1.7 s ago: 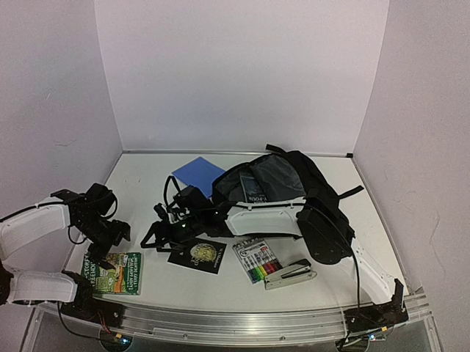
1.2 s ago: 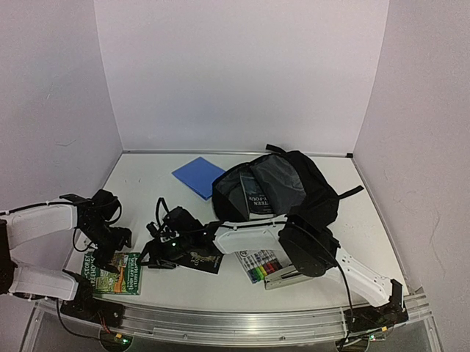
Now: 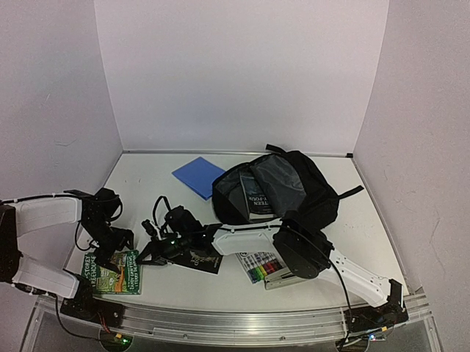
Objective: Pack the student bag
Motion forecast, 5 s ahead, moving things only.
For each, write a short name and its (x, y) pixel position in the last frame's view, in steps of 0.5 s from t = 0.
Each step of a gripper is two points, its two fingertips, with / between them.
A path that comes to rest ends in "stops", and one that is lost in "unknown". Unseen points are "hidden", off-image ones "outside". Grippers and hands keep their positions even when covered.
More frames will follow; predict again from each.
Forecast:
green Treehouse book: (112, 272) (134, 241) (152, 219) (153, 232) (155, 231) (159, 225) (165, 218) (163, 217) (166, 170) (187, 161) (196, 160)
black book with gold emblem: (198, 254) (198, 254) (199, 255) (204, 261) stops
left gripper: (133, 250)/(120, 274) (139, 224)/(125, 250) (144, 206)/(130, 234) (142, 218)/(134, 246) (139, 225)/(133, 254) (145, 215)/(140, 236) (149, 205)/(142, 221) (158, 210)/(152, 217) (161, 164)/(159, 167) (183, 154)/(182, 156) (192, 152)/(191, 154)
right gripper: (136, 260)/(137, 264) (159, 232)/(161, 235) (177, 212)/(178, 215) (171, 220)/(172, 223) (167, 205)/(168, 208) (174, 217)/(176, 220) (179, 216)/(181, 219) (177, 218)/(179, 221) (196, 176)/(198, 179) (247, 180)/(254, 183) (260, 188)/(267, 191)

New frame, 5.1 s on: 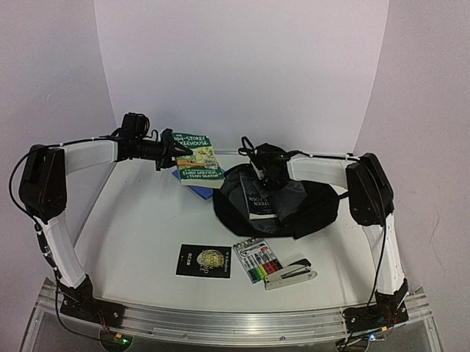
green Treehouse book: (197, 160) (212, 166) (239, 177) (257, 179) (266, 180) (266, 180) (263, 183) (265, 186) hidden hidden hidden
black backpack: (277, 194) (275, 194) (275, 191) (275, 191) (274, 191) (262, 191) (254, 193) (254, 194) stops
dark Nineteen Eighty-Four book: (261, 194) (261, 193) (259, 191) (259, 191) hidden hidden (236, 189) (237, 191) (239, 192) stops
left gripper: (193, 152)/(192, 154) (209, 158)/(207, 159) (236, 170)/(234, 172) (253, 173)/(251, 174) (265, 173)/(263, 175) (263, 174)/(262, 176) (257, 176)/(254, 183) (256, 178)/(251, 189) (262, 177)/(259, 185) (257, 179)/(254, 187) (258, 181)/(256, 188)
right gripper: (261, 190)/(267, 192) (267, 180)/(270, 181) (278, 159)/(281, 161) (277, 157)/(280, 159) (275, 157)/(278, 158) (266, 156)/(269, 158) (260, 158)/(263, 160) (259, 161)/(261, 162) stops

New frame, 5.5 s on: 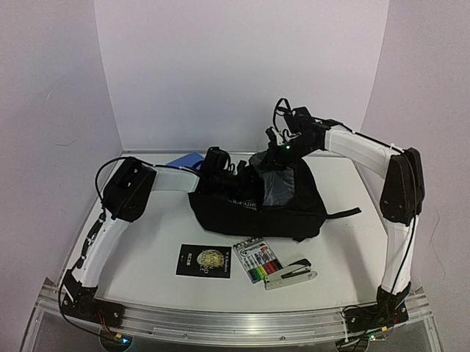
blue folder: (195, 171) (195, 171) (195, 171) (196, 170) (198, 168) (198, 165) (186, 168) (179, 172) (190, 183) (192, 186) (192, 186)
black backpack: (258, 197) (274, 195) (294, 192) stops
dark Nineteen Eighty-Four book: (244, 194) (259, 192) (278, 190) stops
left gripper: (261, 182)/(259, 188) (227, 181)/(222, 191) (187, 181)/(178, 196) (187, 176)/(183, 186) (187, 174)/(185, 179) (186, 172)/(185, 174) (184, 161)/(182, 163) (183, 153)/(181, 157) (187, 158)/(182, 168) (184, 183)/(177, 197) (187, 186)/(181, 200)
right gripper: (260, 166)/(263, 167) (276, 159)/(279, 161) (295, 149)/(297, 151) (296, 147)/(299, 149) (297, 147)/(300, 149) (297, 148)/(299, 150) (287, 148)/(289, 151) (270, 149)/(272, 152) (225, 152)/(227, 155) (207, 168)/(209, 171) (206, 177)/(208, 180)

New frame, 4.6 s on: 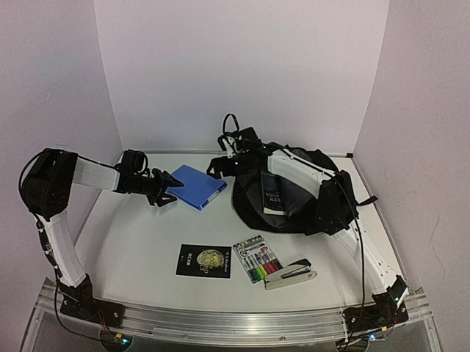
blue folder: (192, 186) (192, 186) (193, 185) (194, 183) (183, 160) (187, 121) (209, 127) (218, 131) (221, 132) (219, 136) (214, 143)
left gripper: (184, 185)/(177, 199) (188, 187)/(182, 200) (190, 187)/(185, 199) (190, 186)/(187, 192) (177, 161)/(175, 163) (177, 123)/(176, 125) (193, 128)/(192, 130) (196, 130)/(195, 141) (192, 130)/(191, 148) (196, 135)/(195, 145) (200, 144)/(199, 147)
right gripper: (206, 172)/(208, 175) (206, 178)/(208, 181) (205, 184)/(207, 186) (200, 186)/(202, 188) (203, 155)/(205, 158) (234, 140)/(248, 155) (229, 133)/(241, 150) (230, 132)/(236, 140) (234, 133)/(236, 135) (233, 137)/(234, 139) (246, 153)/(250, 156)

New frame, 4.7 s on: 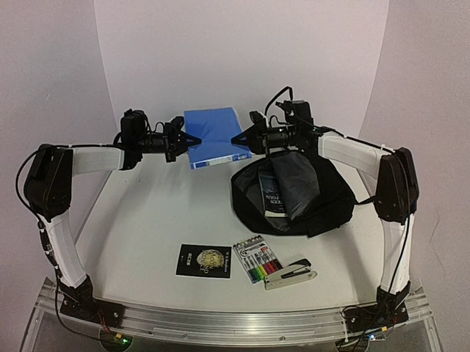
blue folder: (216, 139) (211, 148) (209, 153) (209, 155) (219, 165) (237, 182) (243, 187) (250, 192) (251, 193) stops
black backpack: (292, 193) (292, 193) (292, 193) (291, 194) (280, 191) (274, 191) (270, 193) (265, 192) (265, 193) (266, 194) (268, 194)
dark Nineteen Eighty-Four book: (278, 192) (278, 192) (278, 192) (277, 192) (266, 189) (262, 192) (260, 194) hidden hidden hidden hidden
left gripper: (202, 140)/(201, 142) (198, 148)/(197, 150) (197, 153)/(195, 155) (197, 155)/(196, 157) (206, 164)/(205, 167) (225, 180)/(223, 182) (233, 185)/(232, 187) (243, 189)/(241, 192) (235, 184)/(225, 195) (212, 184)/(199, 198) (210, 185)/(197, 198)
right gripper: (231, 140)/(232, 142) (260, 165)/(265, 167) (264, 185)/(271, 187) (268, 189)/(276, 191) (265, 172)/(267, 173) (265, 167)/(268, 168) (262, 165)/(265, 166) (258, 163)/(261, 165) (261, 166)/(264, 167) (264, 169)/(267, 170) (267, 171)/(270, 174)

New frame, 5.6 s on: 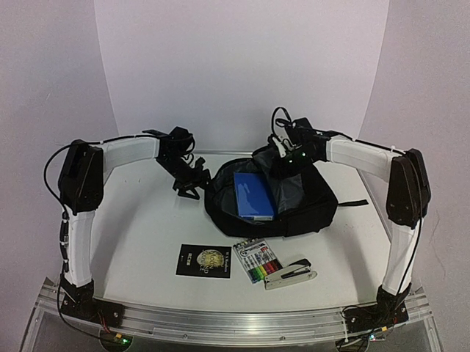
black book with gold emblem: (204, 261) (204, 261) (204, 261) (203, 261) (202, 260) (199, 255) (198, 249) (210, 220) (230, 177) (239, 182) (247, 192)
left gripper: (213, 187)/(199, 199) (198, 214)/(182, 226) (184, 240)/(164, 253) (181, 236)/(163, 250) (178, 229)/(160, 246) (169, 218)/(152, 239) (163, 218)/(146, 239) (164, 215)/(147, 236) (165, 207)/(148, 227) (166, 202)/(149, 222) (170, 194)/(153, 213)
right gripper: (269, 174)/(274, 177) (252, 204)/(261, 209) (235, 234)/(248, 240) (221, 252)/(231, 260) (209, 261)/(212, 274) (201, 261)/(202, 275) (200, 257)/(201, 265) (212, 228)/(214, 232) (233, 183)/(235, 186) (241, 188)/(244, 190) (249, 197)/(253, 198)

